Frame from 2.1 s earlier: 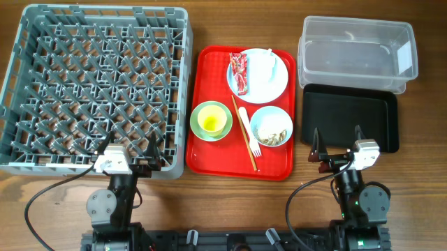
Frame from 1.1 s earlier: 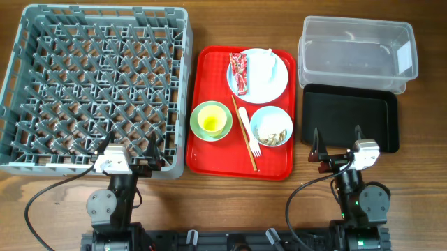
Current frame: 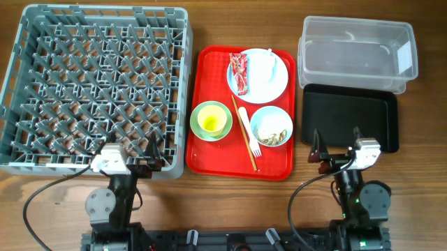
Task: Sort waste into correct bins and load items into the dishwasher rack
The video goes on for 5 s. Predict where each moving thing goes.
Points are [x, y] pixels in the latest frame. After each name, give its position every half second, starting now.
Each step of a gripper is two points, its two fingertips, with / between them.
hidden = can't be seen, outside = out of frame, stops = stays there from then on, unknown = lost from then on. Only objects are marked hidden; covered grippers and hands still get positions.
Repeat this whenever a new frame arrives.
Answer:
crumpled white napkin: [265, 66] [265, 66] [265, 66] [280, 61] [348, 46] [369, 62] [369, 62] [369, 62] hidden [369, 62] [369, 62]
red wrapper: [239, 73] [239, 73] [239, 73] [239, 73] [239, 73] [239, 73] [263, 52] [310, 35] [324, 55] stops
robot's left gripper: [115, 133]/[152, 133] [109, 122]/[146, 114] stops
robot's right gripper: [317, 129]/[354, 128] [307, 83]/[344, 79] [261, 19]/[298, 14] [258, 73]/[265, 74] [327, 20]/[348, 32] [237, 71]/[256, 70] [245, 85]/[245, 85] [325, 33]/[351, 48] [307, 80]/[339, 91] [238, 123]/[259, 122] [248, 128]/[251, 128]

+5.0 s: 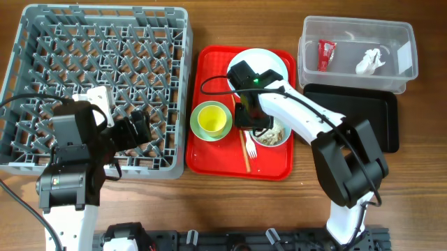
light blue bowl: [270, 127] [282, 109] [315, 102] [321, 102] [331, 92] [326, 95] [302, 110] [274, 117] [269, 126] stops
rice and food scraps: [270, 132] [282, 114] [320, 109] [326, 126] stops
yellow cup: [212, 120] [212, 120] [212, 120] [212, 120] [212, 120] [212, 120] [212, 120] [212, 120] [212, 120] [212, 120] [224, 92]
wooden chopstick: [241, 134] [232, 135] stops
robot's right gripper: [248, 128]/[251, 128] [262, 104]/[262, 104] [306, 93]/[306, 93] [326, 91]/[326, 91] [345, 77]/[345, 77] [337, 81]/[337, 81] [308, 84]/[308, 84] [254, 125]/[254, 125] [236, 103]/[251, 102] [219, 119]/[229, 118] [243, 90]/[243, 90]

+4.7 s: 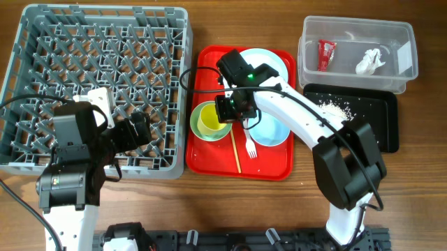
yellow cup: [212, 119] [233, 75] [210, 86] [197, 97] [195, 99] [195, 99] [184, 96] [133, 104] [112, 122] [117, 130] [117, 130]
robot's left gripper: [111, 125]/[147, 117] [127, 113]/[161, 109] [172, 88]/[189, 106] [182, 90]/[190, 118] [184, 93]/[189, 116] [191, 99]/[194, 116] [185, 97]/[192, 105] [110, 117]/[127, 111] [106, 130]/[121, 120] [95, 116]/[124, 97] [183, 100]/[216, 103]
robot's right gripper: [224, 119]/[224, 119] [247, 78]/[247, 78] [222, 86]/[222, 87] [206, 101]/[206, 101] [206, 101]/[206, 101] [206, 102]/[206, 102] [206, 94]/[211, 95] [283, 90]/[301, 92] [288, 90]/[309, 92] [282, 91]/[316, 94] [314, 90]/[351, 101]

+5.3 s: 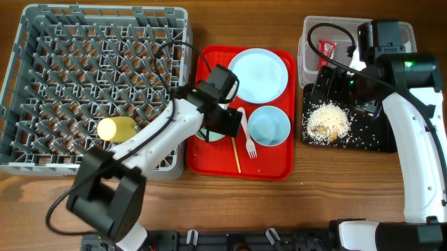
light green bowl: [211, 121] [210, 122] [212, 123] hidden hidden [135, 63] [120, 79] stops
wooden chopstick: [232, 135] [232, 135] [233, 135] [233, 135] [232, 135] [232, 135] [232, 135] [232, 135] [232, 135] [231, 134] [223, 133]
white plastic fork: [247, 133] [247, 133] [247, 133] [247, 133] [247, 133] [247, 133] [247, 133] [247, 133] [247, 133] [246, 133] [233, 136]
robot's left gripper: [212, 119]/[236, 125] [229, 129]/[232, 130] [229, 132]/[235, 134] [235, 119]/[235, 119] [162, 53]/[162, 53] [140, 54]/[140, 54] [102, 90]/[109, 73] [104, 67]/[126, 56] [251, 94]/[280, 115] [267, 142]/[275, 150] [266, 119]/[266, 119]
robot's right gripper: [314, 91]/[351, 103] [314, 92]/[351, 104] [314, 94]/[352, 106] [314, 95]/[352, 107] [314, 95]/[352, 107] [314, 95]/[352, 107] [314, 95]/[352, 108] [331, 88]/[368, 104] [370, 88]/[402, 114] stops

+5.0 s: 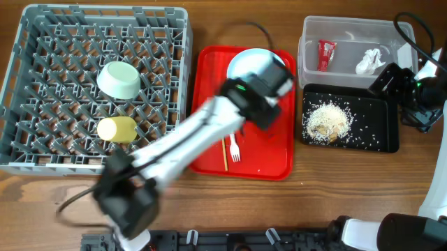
light blue bowl: hidden [166, 42] [135, 29] [128, 36] [125, 43] stops
wooden chopstick: [222, 132] [219, 132] [219, 132] [219, 132] [219, 132] [219, 132] [219, 132] [219, 132] [218, 132] [206, 124] [169, 85]
robot's left gripper: [264, 111]/[264, 111] [159, 27]/[159, 27] [141, 24]/[141, 24] [117, 37]/[119, 27] [84, 53]/[85, 33] [165, 85]/[200, 78] [204, 129]/[236, 126] [201, 133]/[228, 131] [207, 137]/[220, 136] [214, 136]/[214, 136] [171, 82]/[171, 82]

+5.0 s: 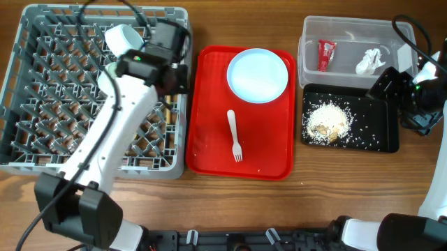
wooden chopstick: [169, 85] [168, 86] [168, 97] stops
white plastic fork: [235, 136] [235, 136] [235, 136] [235, 136] [234, 136] [233, 136] [206, 113] [175, 90] hidden hidden [170, 93]
robot's left gripper: [171, 82]/[171, 82] [165, 84]/[170, 84] [180, 85]/[197, 85] [228, 128]/[247, 126] [228, 134]/[237, 133] [233, 133]/[234, 133] [223, 118]/[223, 118] [166, 72]/[166, 72] [160, 70]/[183, 71] [247, 70]/[269, 88] [248, 107]/[256, 116]

